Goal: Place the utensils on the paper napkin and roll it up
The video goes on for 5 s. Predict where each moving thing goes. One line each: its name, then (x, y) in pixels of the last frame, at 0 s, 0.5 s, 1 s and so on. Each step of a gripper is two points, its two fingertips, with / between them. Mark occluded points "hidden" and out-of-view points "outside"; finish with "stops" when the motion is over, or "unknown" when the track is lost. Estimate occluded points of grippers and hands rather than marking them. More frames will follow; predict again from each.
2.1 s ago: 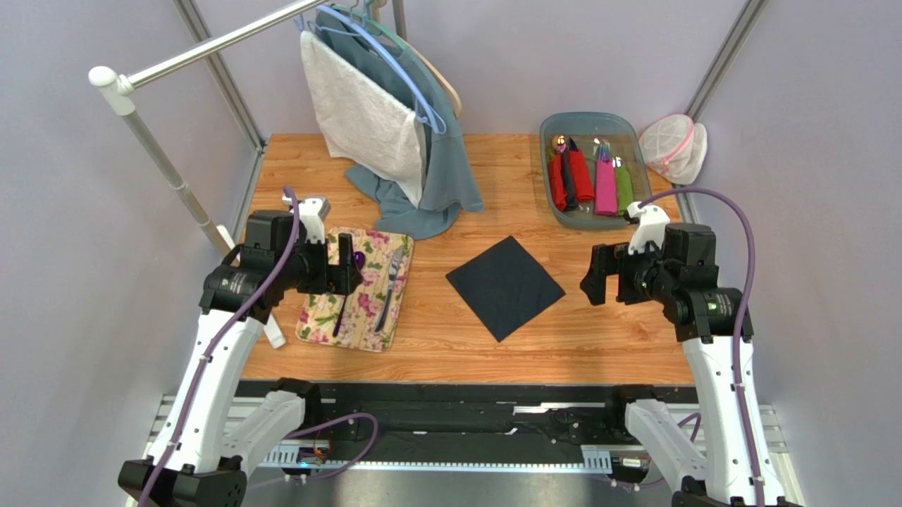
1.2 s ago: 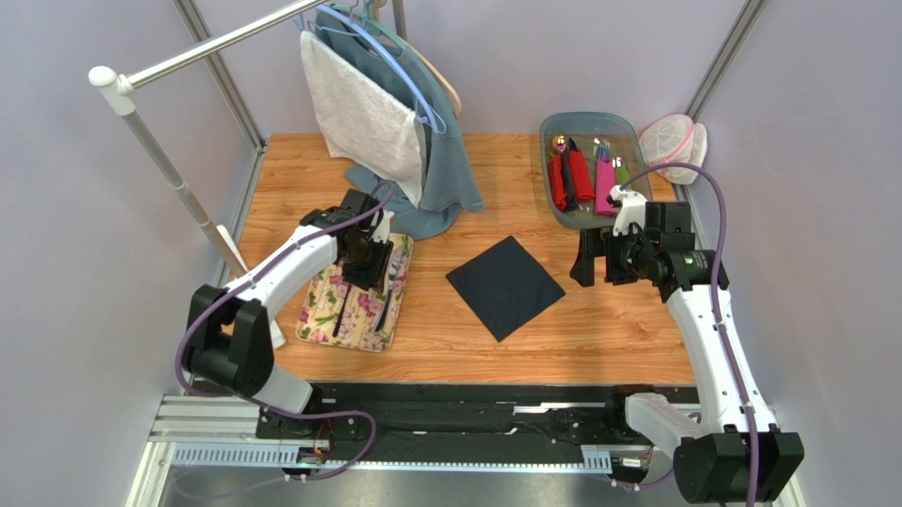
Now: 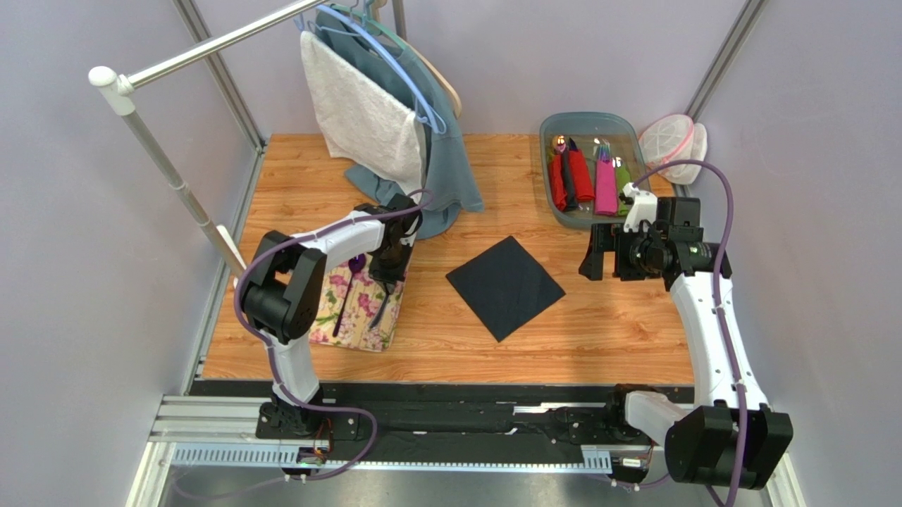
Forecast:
silver knife: (386, 292) (389, 293) (417, 298) (489, 278) (510, 276) (516, 278) (515, 276) (512, 270) stops
robot's left gripper: (390, 290)/(390, 290) (389, 288)/(389, 288) (424, 294)/(424, 294) (495, 269)/(495, 269) (515, 271)/(515, 271) (519, 274)/(519, 274) (518, 271)/(518, 271) (515, 267)/(515, 267) (510, 265)/(519, 264) (504, 237)/(522, 238) (401, 247)/(413, 249)

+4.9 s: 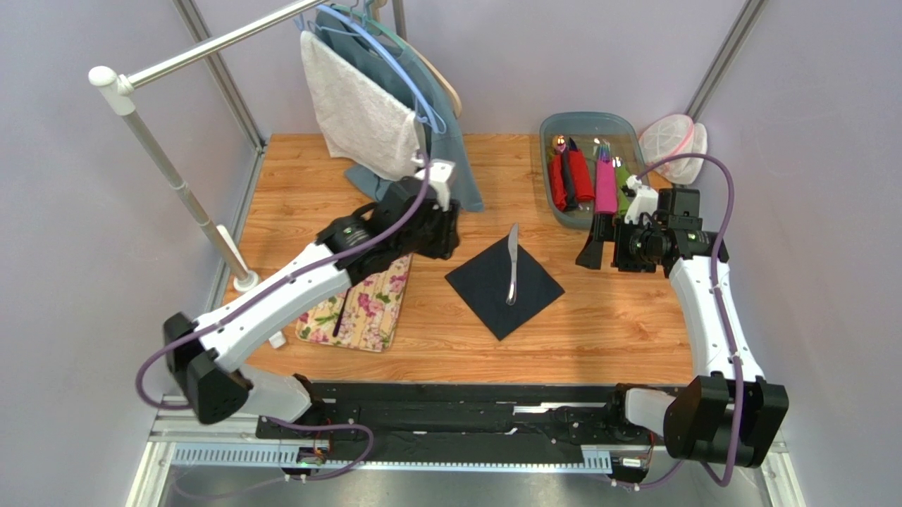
purple spoon: (348, 290) (348, 290) (348, 290) (348, 290) (347, 290) (349, 292) (376, 299) (478, 293) (509, 276) (503, 262) (502, 262)
robot's left gripper: (444, 235)/(458, 239) (346, 282)/(357, 282) (349, 284)/(356, 285) (348, 284)/(357, 285) (346, 274)/(355, 275) (347, 280)/(354, 282) (379, 290)/(379, 290) (483, 281)/(483, 281) (513, 259)/(513, 259) (509, 250)/(509, 250) (505, 256)/(505, 256)

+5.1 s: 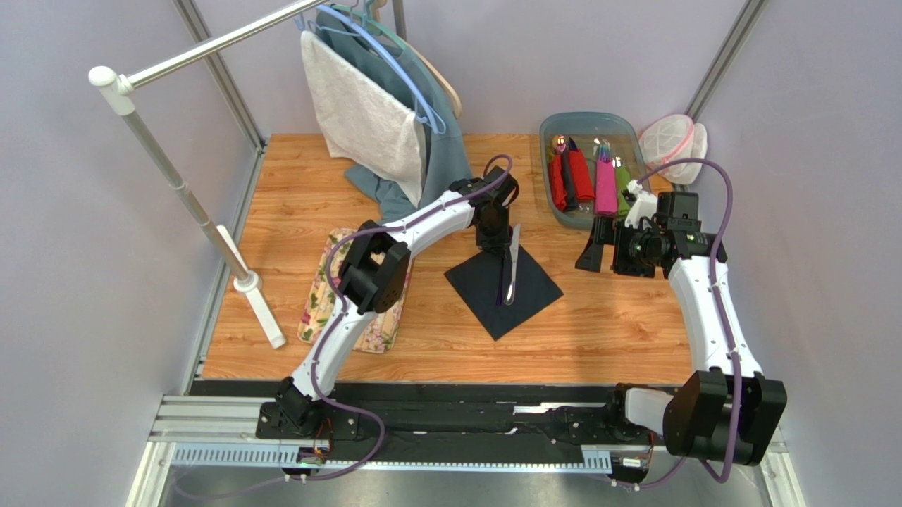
robot's left gripper: (504, 255)/(504, 255) (502, 249)/(514, 248) (496, 267)/(525, 289) (481, 316)/(482, 335) (497, 335)/(493, 348) (500, 338)/(499, 342) (507, 349)/(507, 349) (516, 321)/(516, 321) (509, 303)/(509, 303) (505, 294)/(505, 297) (499, 292)/(502, 298)
robot's right gripper: (578, 265)/(614, 269) (577, 265)/(613, 270) (573, 264)/(607, 269) (564, 264)/(595, 270) (564, 265)/(594, 271) (565, 265)/(596, 271) (566, 265)/(596, 271) (563, 268)/(591, 275) (557, 283)/(566, 290) (537, 298)/(541, 301) (521, 310)/(522, 310)

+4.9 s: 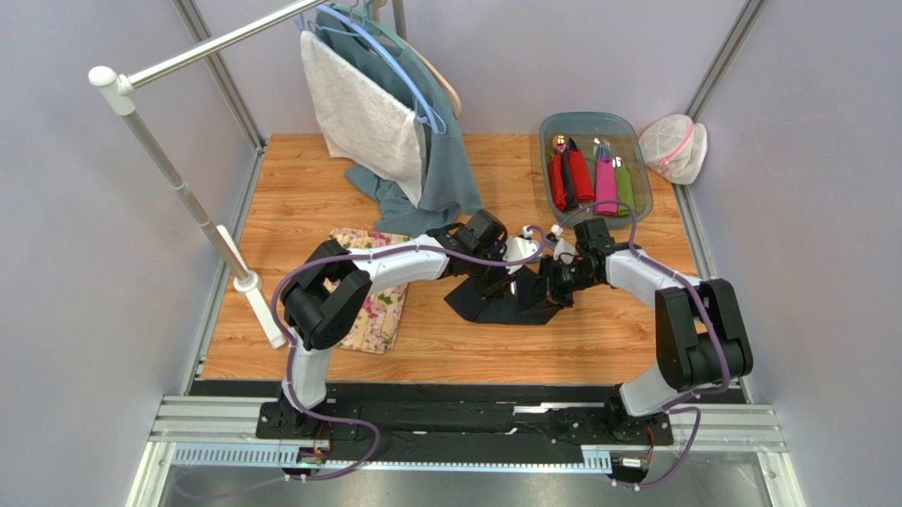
robot's left gripper: (501, 291)/(503, 297) (497, 294)/(498, 297) (500, 310)/(500, 310) stops
robot's right gripper: (521, 309)/(522, 310) (522, 312)/(523, 313) (524, 310)/(525, 311) (519, 308)/(520, 309) (522, 307)/(524, 307) (520, 311)/(522, 311) (519, 306)/(526, 307) (526, 292)/(552, 295) (546, 294)/(574, 302) (531, 294)/(548, 303) (528, 296)/(538, 303)

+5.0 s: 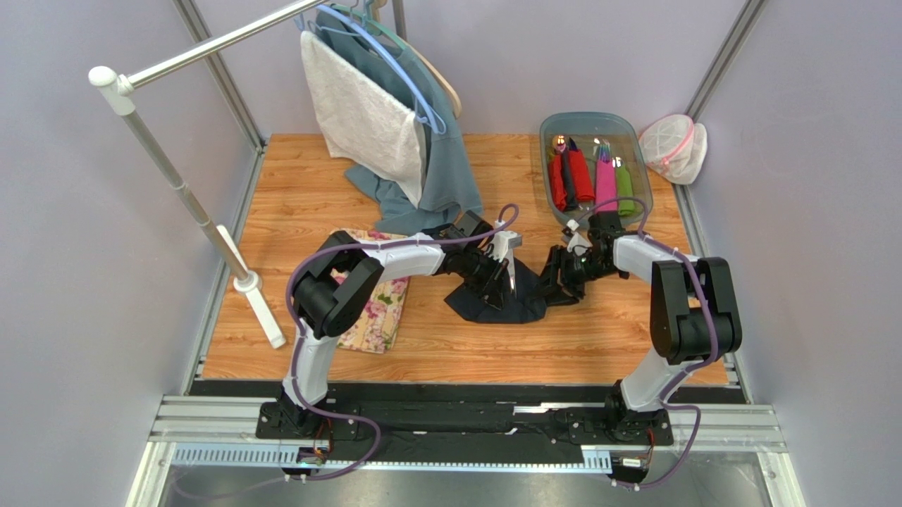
black paper napkin: (500, 293) (496, 293) (492, 293) (492, 293) (489, 293) (488, 293) stops
robot's left gripper: (502, 307)/(502, 307) (503, 307)/(503, 307) (502, 305)/(502, 306) (490, 312)/(490, 312) (490, 314)/(490, 314) (490, 313)/(490, 313) (486, 311)/(486, 311) (481, 309)/(481, 309) (474, 308)/(475, 308) (465, 294)/(468, 295) (458, 288)/(461, 288)
robot's right gripper: (528, 296)/(538, 303) (522, 300)/(524, 302) (512, 301)/(513, 301) (511, 301)/(512, 301) (504, 300)/(504, 300) (499, 299)/(499, 299) (497, 298)/(498, 298) (492, 300)/(494, 300) (485, 298)/(498, 302) (479, 289)/(495, 296) (471, 287)/(491, 295)

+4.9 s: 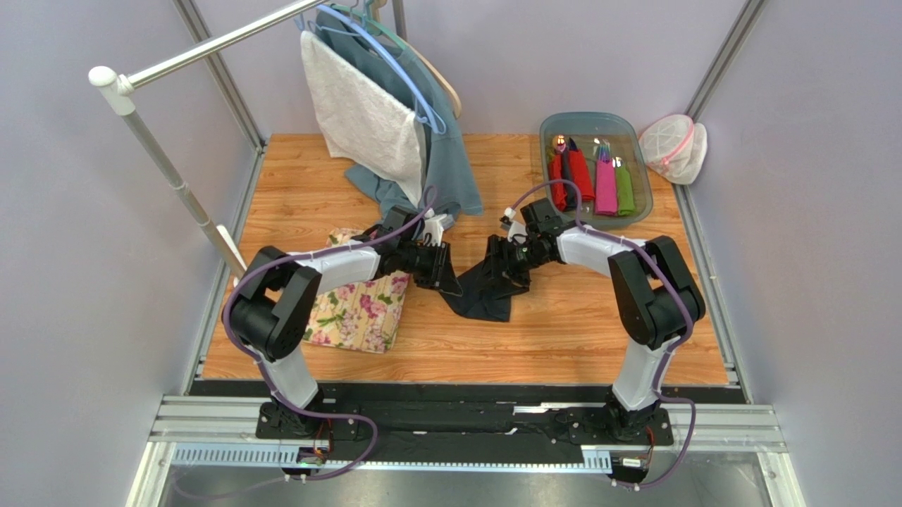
robot's left gripper: (458, 292)/(461, 292) (460, 285)/(464, 284) (460, 285)/(464, 285) (463, 284)/(465, 283) (468, 279)/(469, 279) (481, 279)/(482, 279) (477, 289)/(478, 289) stops

